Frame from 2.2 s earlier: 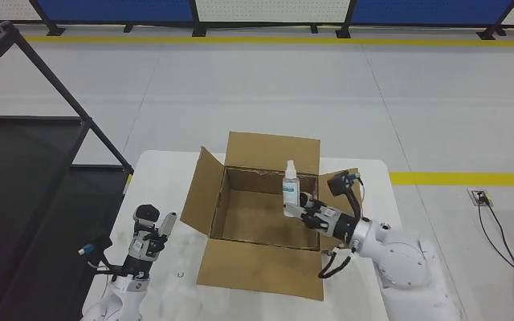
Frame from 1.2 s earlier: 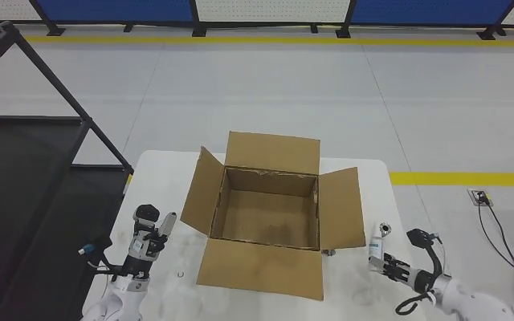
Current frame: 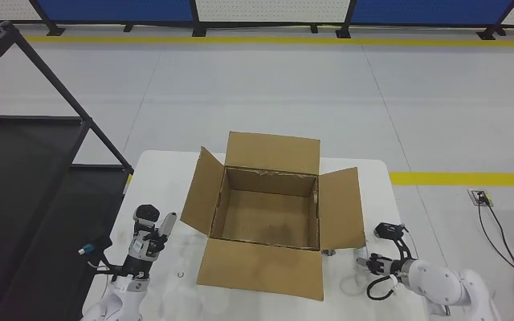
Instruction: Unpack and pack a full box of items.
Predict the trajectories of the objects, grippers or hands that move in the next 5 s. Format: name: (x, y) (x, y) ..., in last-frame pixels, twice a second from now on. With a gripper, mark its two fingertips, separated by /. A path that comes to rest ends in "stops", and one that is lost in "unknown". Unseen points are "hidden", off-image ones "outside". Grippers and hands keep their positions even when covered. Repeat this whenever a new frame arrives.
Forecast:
robot's left gripper: (146, 206)/(174, 216) (146, 206)/(174, 216) (146, 206)/(174, 216) (146, 206)/(174, 216) (137, 206)/(166, 214) (136, 207)/(164, 216) (137, 206)/(165, 214) (137, 206)/(167, 214) (135, 208)/(164, 215) (130, 212)/(158, 218) (128, 212)/(157, 219)
robot's right gripper: (358, 261)/(370, 262) (354, 258)/(375, 261) (358, 247)/(387, 252) (368, 238)/(398, 245) (374, 233)/(413, 234) (372, 240)/(409, 232) (368, 243)/(404, 233) (361, 263)/(399, 243) (347, 255)/(378, 236) (324, 238)/(349, 226) (326, 230)/(326, 230)

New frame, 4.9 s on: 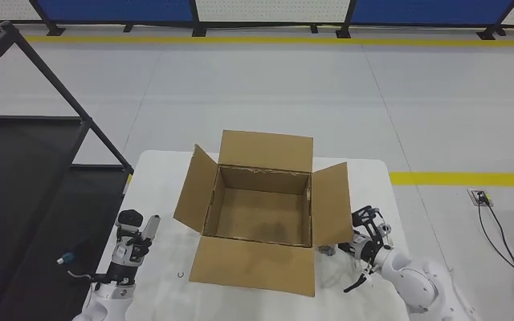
white spray bottle: (355, 256) (355, 256) (355, 256) (355, 256) (356, 253) (359, 246) (364, 230) (372, 199) (363, 193) (329, 196) (260, 199)
robot's left gripper: (128, 212)/(157, 219) (124, 214)/(152, 221) (128, 211)/(157, 218) (129, 209)/(157, 216) (127, 207)/(155, 214) (125, 206)/(154, 213) (124, 206)/(153, 213) (116, 213)/(141, 217) stops
robot's right gripper: (329, 230)/(329, 230) (326, 226)/(327, 226) (351, 255)/(379, 241) (343, 267)/(379, 249) (351, 258)/(366, 252) (352, 257)/(365, 252) (374, 235)/(386, 233) (378, 205)/(392, 201) (354, 202)/(367, 196) (323, 207)/(335, 198) (256, 207)/(264, 196)

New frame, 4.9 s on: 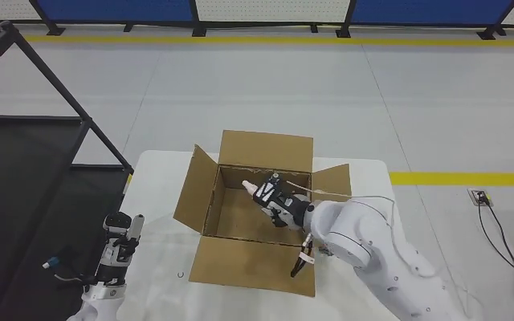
white spray bottle: (262, 198) (254, 201) (254, 204) (255, 206) (257, 206) (258, 210) (258, 216) (256, 222) stops
robot's right gripper: (264, 209)/(272, 197) (255, 205)/(263, 195) (259, 214)/(266, 204) (261, 217)/(268, 208) (254, 225)/(275, 200) (242, 215)/(262, 190) (239, 208)/(265, 173) (292, 217)/(330, 179) (356, 261)/(395, 227) (339, 267)/(359, 231) (331, 265)/(347, 228)

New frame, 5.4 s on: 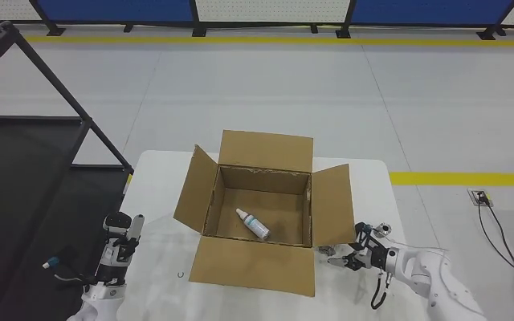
flanged metal part: (327, 247) (327, 247) (328, 243) (342, 237) (344, 224) (331, 214) (296, 209) (261, 205) hidden hidden hidden
robot's right gripper: (329, 265)/(345, 228) (326, 261)/(344, 226) (323, 253)/(336, 228) (338, 240)/(349, 224) (378, 222)/(396, 208) (294, 230)/(313, 209) (240, 208)/(258, 191) (240, 211)/(258, 194) (252, 205)/(269, 193) (254, 208)/(270, 198) (249, 207)/(269, 196)

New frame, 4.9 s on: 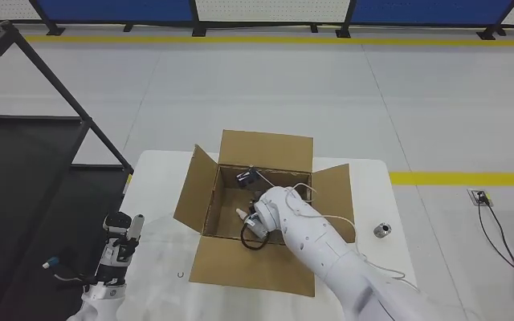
hollow metal cylinder: (382, 230) (382, 230) (382, 230) (382, 230) (382, 230) (382, 229) (382, 227) (389, 216) (372, 193) (268, 199) (274, 206)
robot's right gripper: (251, 207)/(269, 197) (241, 210)/(276, 192) (227, 195)/(264, 177) (276, 190)/(327, 177) (374, 200)/(417, 216) (362, 226)/(403, 238) (370, 228)/(389, 234) (381, 211)/(388, 214) (358, 185)/(367, 185) (261, 198)/(269, 194) (268, 206)/(275, 202)

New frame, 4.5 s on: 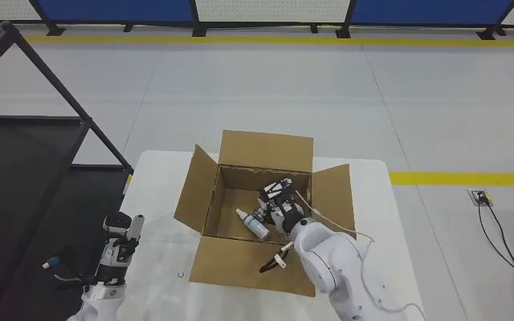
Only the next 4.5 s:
hollow metal cylinder: (268, 199) (274, 206) hidden hidden hidden hidden (281, 216) stops
robot's left gripper: (116, 215)/(141, 218) (116, 215)/(141, 218) (116, 215)/(141, 218) (116, 215)/(141, 218) (116, 215)/(141, 218) (116, 215)/(141, 218) (141, 200)/(172, 211) (191, 200)/(223, 225) (227, 206)/(259, 238) (235, 203)/(268, 233)
robot's right gripper: (261, 198)/(269, 194) (268, 206)/(275, 202) (274, 216)/(283, 210) (267, 220)/(286, 208) (254, 215)/(285, 197) (242, 218)/(283, 194) (251, 205)/(291, 186) (334, 199)/(358, 194) (334, 209)/(350, 208) (305, 218)/(316, 206)

